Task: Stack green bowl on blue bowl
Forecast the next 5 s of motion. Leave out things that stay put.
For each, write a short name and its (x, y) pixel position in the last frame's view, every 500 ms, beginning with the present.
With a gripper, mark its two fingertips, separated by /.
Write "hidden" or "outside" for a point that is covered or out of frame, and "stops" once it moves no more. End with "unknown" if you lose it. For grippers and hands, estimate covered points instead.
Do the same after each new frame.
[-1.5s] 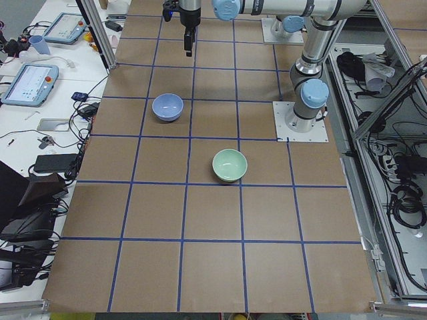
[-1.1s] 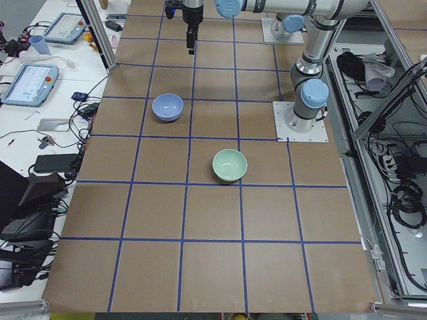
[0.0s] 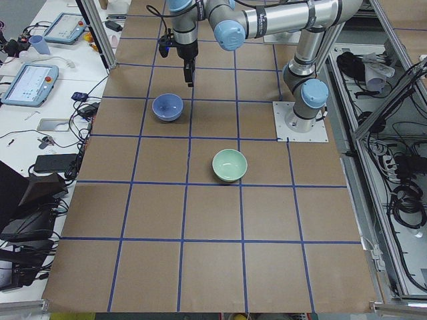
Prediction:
robot's left gripper: (191, 86)/(192, 71) (198, 114)/(199, 97) (204, 141)/(206, 122) (214, 171)/(217, 151) (221, 183)/(224, 163) (226, 189)/(228, 170) (227, 191)/(229, 172) (228, 191)/(230, 173) (230, 186)/(231, 175) (230, 182)/(231, 179) (230, 182)/(230, 179)

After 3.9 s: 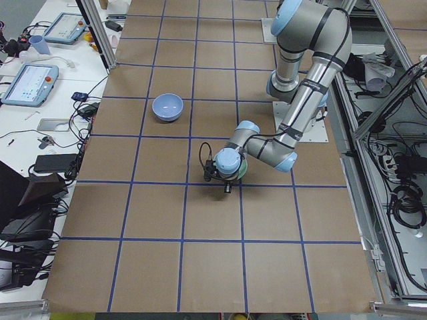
green bowl: (230, 165) (230, 165) (230, 165) (231, 165) (231, 164) (226, 156) (219, 148) (207, 133) (190, 113) (175, 96) (172, 98)
robot's left gripper: (229, 188)/(231, 175) (230, 182)/(231, 179) (230, 182)/(230, 179) (230, 182)/(230, 179) (231, 180)/(231, 178) (229, 179)/(229, 176) (222, 170)/(222, 168) (204, 153)/(205, 151) (189, 133)/(189, 130) (176, 111)/(176, 109) (169, 106)/(168, 104)

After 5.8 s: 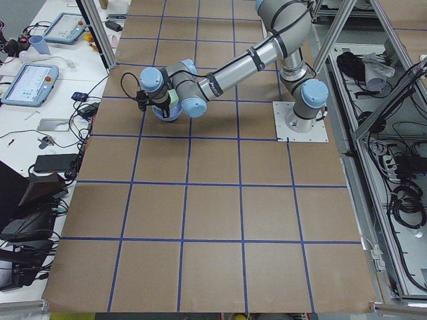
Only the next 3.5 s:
robot's left gripper: (168, 112)/(168, 110) (170, 116)/(170, 111) (170, 116)/(168, 102) (169, 93)/(170, 79) (179, 68)/(180, 53) (191, 58)/(193, 44) stops

